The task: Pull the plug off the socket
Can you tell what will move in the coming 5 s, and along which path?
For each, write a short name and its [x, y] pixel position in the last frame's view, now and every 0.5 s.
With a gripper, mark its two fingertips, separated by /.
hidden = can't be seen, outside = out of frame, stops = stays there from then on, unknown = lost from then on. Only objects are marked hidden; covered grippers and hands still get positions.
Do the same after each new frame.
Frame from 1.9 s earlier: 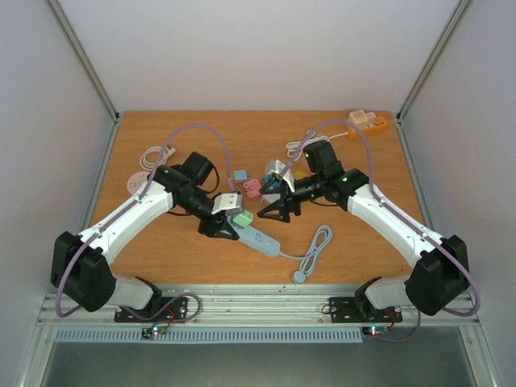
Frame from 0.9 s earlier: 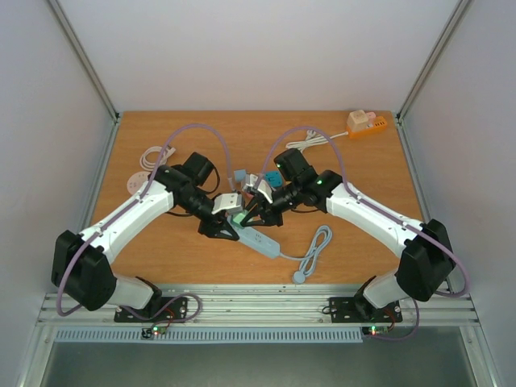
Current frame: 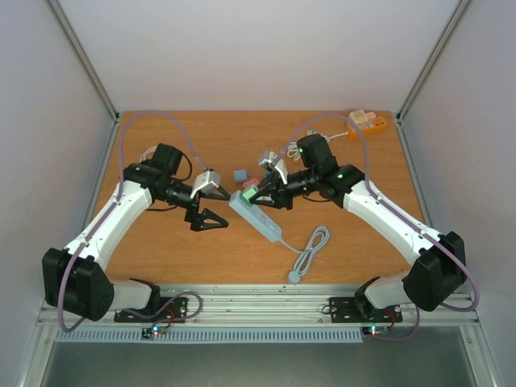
light blue power strip: [256, 216] [251, 207] stops
green plug: [251, 193] [249, 181] [248, 179] [248, 180] stops
robot's left gripper: [233, 197]/[228, 224] [241, 188]/[238, 212] [251, 196]/[248, 210] [251, 200]/[248, 209] [251, 199]/[249, 208] [251, 201]/[249, 211] [249, 198]/[248, 207] [250, 203]/[248, 214] [250, 200]/[248, 210] [249, 195]/[249, 205] [250, 200]/[249, 210]
robot's right gripper: [251, 203]/[251, 195] [249, 191]/[249, 184] [247, 190]/[247, 182] [249, 191]/[249, 183] [250, 190]/[250, 183] [250, 193]/[250, 185] [249, 191]/[249, 183] [251, 195]/[250, 188] [251, 193]/[251, 185] [251, 188]/[251, 181] [251, 192]/[251, 185]

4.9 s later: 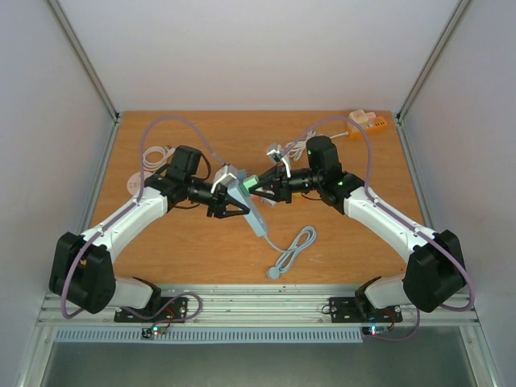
light blue power strip: [248, 208] [247, 206] [240, 199] [238, 202] [226, 205] [209, 207] [207, 205] [204, 203] [189, 202] [177, 196] [175, 195]
green plug: [251, 183] [252, 180] [259, 173] [267, 166] [261, 158] [258, 163] [260, 166] stops
robot's left gripper: [250, 200]/[249, 210] [249, 197]/[248, 207] [243, 192]/[243, 201] [242, 194]/[242, 204] [229, 196]/[229, 206] [211, 198]/[213, 205] [205, 197]/[208, 201] [201, 197]/[206, 199] [189, 193]/[199, 196] [174, 183]/[189, 191] [171, 175]/[190, 187]
robot's right gripper: [251, 192]/[251, 184] [252, 190]/[252, 183] [257, 182]/[259, 175] [263, 174]/[267, 168] [258, 164]/[262, 160] [255, 166]/[260, 163] [257, 168]/[262, 165] [258, 166]/[271, 159] [264, 163]/[277, 153] [269, 162]/[284, 151] [311, 139]/[336, 128]

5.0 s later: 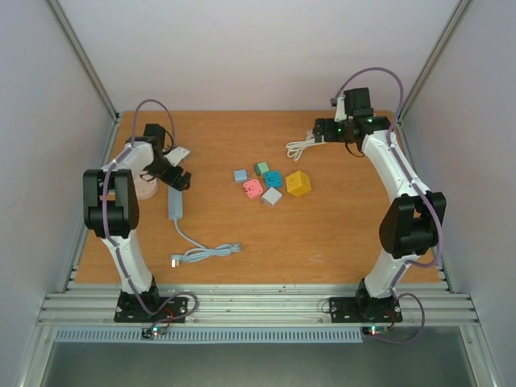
orange power strip: hidden [368, 128] [368, 128] [368, 128] [368, 128] [368, 129] [368, 132] [369, 153] [369, 155] [377, 151] [350, 144]
beige cube adapter: hidden [358, 120] [358, 120] [358, 120] [358, 120] [358, 121] [358, 125] [360, 143] [364, 144] [379, 140] [354, 135]
robot's left gripper: [171, 174]/[191, 186] [176, 165]/[196, 180] [184, 168]/[203, 183] [192, 167]/[210, 183] [193, 168]/[211, 184] [194, 168]/[211, 184] [195, 168]/[213, 185] [201, 167]/[218, 185] [225, 162]/[239, 184] [248, 159]/[259, 186] [258, 151]/[270, 180]
robot's right gripper: [314, 137]/[339, 126] [340, 119]/[367, 110] [347, 123]/[372, 113] [349, 125]/[372, 118] [346, 120]/[368, 113] [348, 119]/[366, 112] [349, 121]/[366, 115] [352, 140]/[371, 136] [356, 137]/[375, 139] [374, 131]/[393, 137] [359, 127]/[374, 129]

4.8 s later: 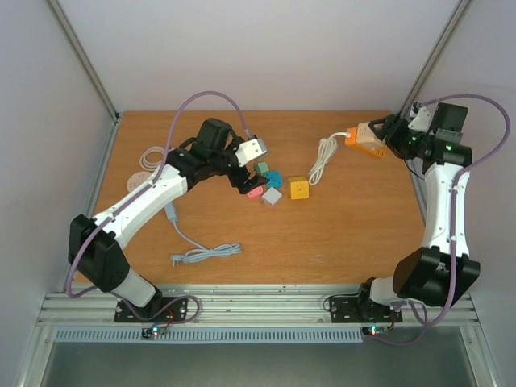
orange power strip: [366, 143] [317, 145] [287, 155] [270, 162] [264, 167] [260, 171] [259, 170] [258, 170] stops
beige cube adapter: [369, 135] [322, 137] [292, 144] [279, 148] [275, 153] [274, 157] [273, 156] [271, 156] stops
robot's left gripper: [258, 152]/[269, 181] [256, 151]/[268, 179] [250, 146]/[264, 176] [253, 150]/[265, 180] [258, 158]/[266, 181] [259, 161]/[265, 181] [259, 160]/[266, 181] [256, 154]/[264, 181] [254, 153]/[261, 184] [252, 150]/[258, 180] [256, 158]/[259, 174]
robot's right gripper: [367, 128]/[383, 132] [324, 132]/[337, 130] [287, 141]/[298, 139] [277, 140]/[286, 141] [273, 148]/[280, 150] [272, 150]/[278, 152] [271, 149]/[277, 152] [270, 150]/[275, 152] stops

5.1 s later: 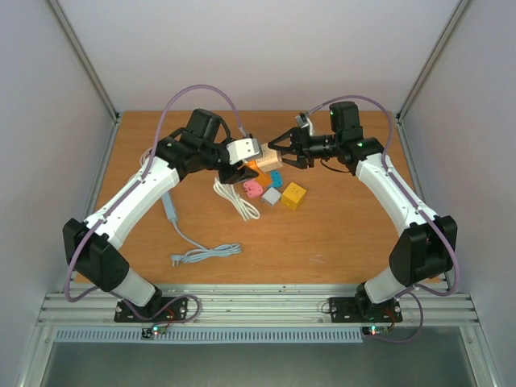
orange power strip: [256, 173] [251, 182] [245, 193] [244, 203] [246, 210] [247, 212] [252, 219] [252, 215] stops
beige cube adapter: [268, 158] [261, 165] [252, 176] [248, 183] [248, 188] [249, 190] [254, 197] [254, 193] [252, 190] stops
small pale pink plug: hidden hidden [259, 192] [257, 199] [257, 205] [258, 207] [264, 215] [263, 210] [261, 208] stops
robot's left gripper: [256, 158]/[259, 174] [255, 163]/[257, 178] [242, 181]/[244, 194] [238, 188]/[238, 200] [241, 197]/[239, 208] [242, 197]/[240, 208] [248, 205]/[245, 217] [248, 203]/[245, 215] [245, 198]/[243, 209] stops
robot's right gripper: [268, 152]/[274, 154] [268, 153]/[276, 151] [276, 176]/[283, 154] [272, 206]/[271, 176] [265, 209]/[263, 190] [264, 213]/[261, 184] [261, 213]/[259, 186] [262, 217]/[258, 188] [260, 211]/[258, 196] [260, 208]/[259, 200] [258, 207]/[256, 199]

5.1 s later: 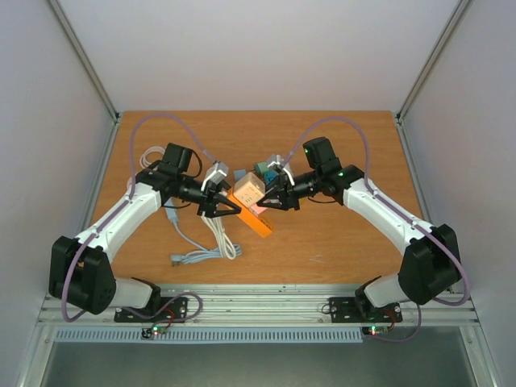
orange power strip: [249, 213] [249, 211] [249, 213] [250, 210] [249, 213] [251, 208] [252, 210] [253, 205] [254, 209] [255, 207] [257, 205]
beige cube adapter: [249, 189] [248, 188] [249, 190] [250, 187] [249, 190] [251, 185] [253, 188] [254, 182] [255, 187] [257, 185] [259, 183]
small pale pink plug: [259, 207] [259, 206] [259, 208] [260, 205] [259, 208] [261, 202] [263, 205] [264, 200] [266, 203] [268, 201] [270, 199]
robot's left gripper: [242, 198]/[240, 209] [242, 197]/[240, 207] [241, 197]/[239, 209] [242, 193]/[241, 203] [243, 200]/[241, 212] [244, 193]/[243, 203] [246, 198]/[245, 209] [246, 191]/[245, 202] [248, 196]/[247, 207] [249, 192]/[248, 203] [251, 191]/[249, 202]
robot's right gripper: [258, 206]/[257, 198] [258, 205]/[257, 197] [258, 205]/[257, 197] [259, 200]/[259, 192] [259, 206]/[258, 198] [261, 199]/[261, 191] [263, 203]/[262, 195] [265, 196]/[265, 189] [267, 199]/[266, 192] [269, 196]/[268, 189] [271, 195]/[270, 188]

